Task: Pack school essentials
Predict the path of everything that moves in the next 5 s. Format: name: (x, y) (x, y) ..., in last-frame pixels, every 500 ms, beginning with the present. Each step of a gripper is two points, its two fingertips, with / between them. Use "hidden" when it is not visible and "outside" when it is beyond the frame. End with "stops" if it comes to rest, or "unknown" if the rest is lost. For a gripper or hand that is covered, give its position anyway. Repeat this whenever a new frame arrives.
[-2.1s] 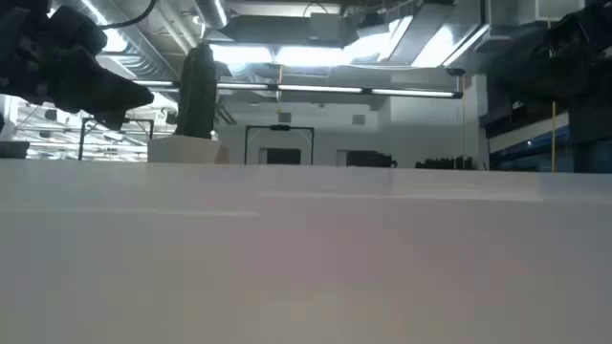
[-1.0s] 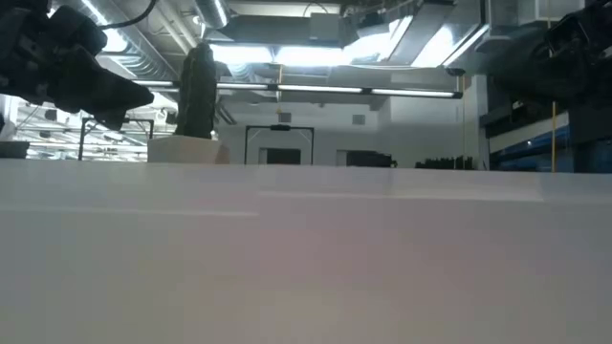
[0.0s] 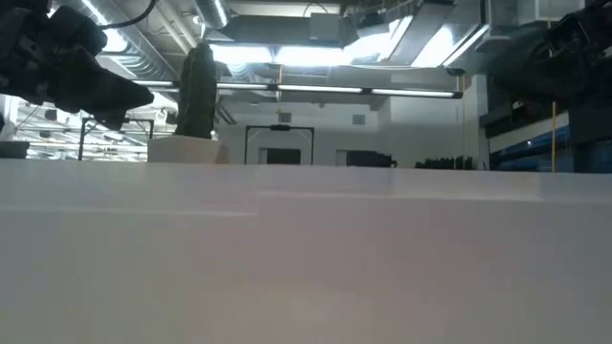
robot's left gripper: (152, 99)/(149, 96) (152, 99)/(149, 96) (155, 87)/(151, 83) (160, 45)/(157, 39) (162, 49)/(159, 40) (171, 10)/outside outside (210, 47)/(209, 38) (219, 82)/(220, 74) stops
robot's right gripper: (487, 83)/(482, 87) (484, 81)/(479, 85) (470, 60)/(468, 68) (467, 71)/(467, 78) (481, 24)/(476, 47) outside/(449, 16) (433, 13)/(443, 32) (432, 89)/(450, 97) (424, 170)/(444, 176) (425, 214)/(447, 217) (428, 234)/(448, 234)

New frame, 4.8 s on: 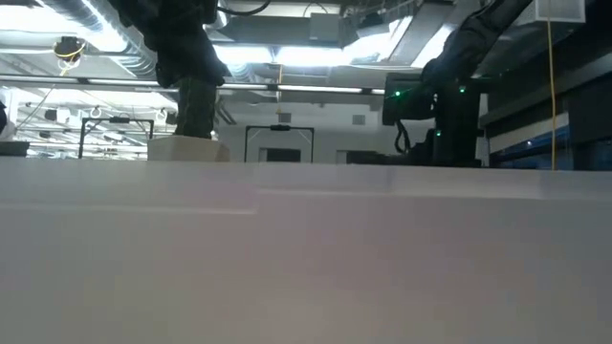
flat black case with red label: hidden hidden hidden (404, 98) (412, 97) (423, 94) (503, 76) (570, 96) (586, 154) (588, 166) hidden
robot's right gripper: (424, 231)/(446, 231) (436, 234)/(443, 233) (421, 203)/(424, 204) (352, 99)/(354, 104) (369, 82)/(367, 93) (370, 64)/(364, 115) (560, 49)/(544, 93) outside outside outside (582, 197)/(582, 197)

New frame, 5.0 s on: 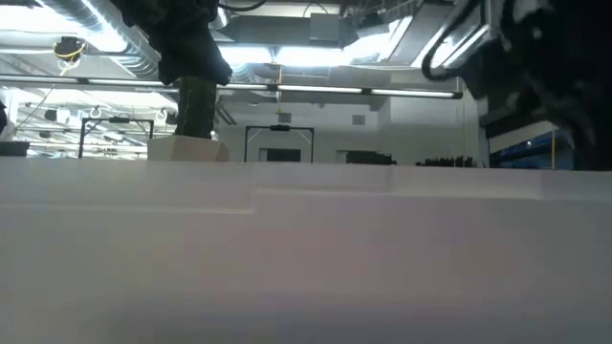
robot's right gripper: (582, 197)/(582, 197) (479, 78)/(478, 79) (547, 45)/(547, 55) (591, 163)/(580, 177) outside outside outside (588, 250)/(588, 250) (512, 151)/(512, 151) outside outside

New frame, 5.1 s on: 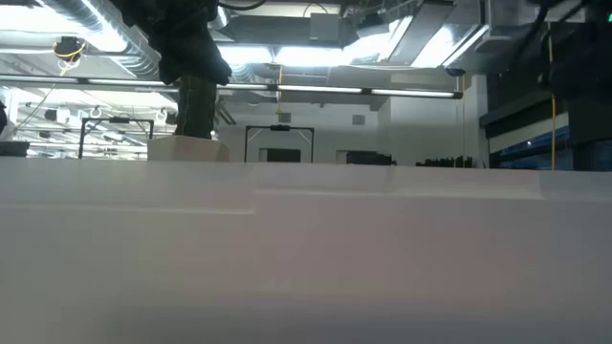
robot's right gripper: outside outside (562, 214)/(593, 208) (595, 246)/outside (564, 242)/(597, 244) (563, 246)/(589, 246) (568, 245)/(575, 245) (523, 237)/(541, 239) (490, 186)/(513, 191) (583, 158)/outside outside

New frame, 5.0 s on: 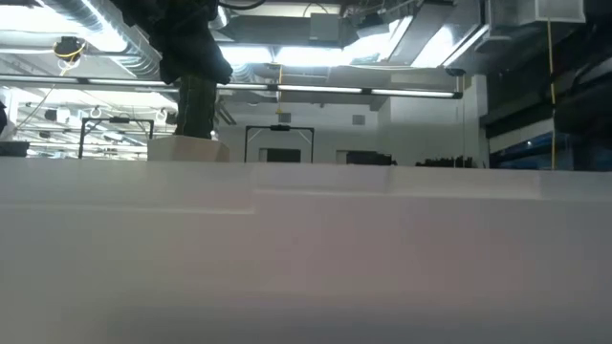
orange-handled scissors: hidden hidden hidden hidden (492, 109) (411, 84) (535, 164) hidden hidden hidden hidden
robot's right gripper: outside outside outside outside (495, 118)/(498, 122) (456, 118)/(456, 123) (545, 170)/(534, 194) (553, 129)/(539, 163) outside outside outside

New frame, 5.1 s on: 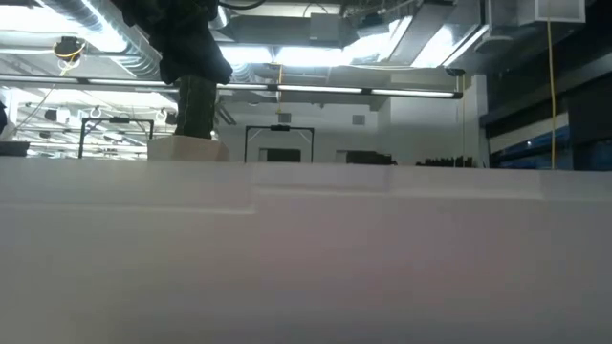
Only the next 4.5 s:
long dark pencil case: hidden hidden hidden hidden hidden hidden hidden hidden (494, 62) (464, 134)
robot's right gripper: outside outside outside outside outside outside outside outside (461, 66)/(470, 100) (425, 112)/(430, 151)

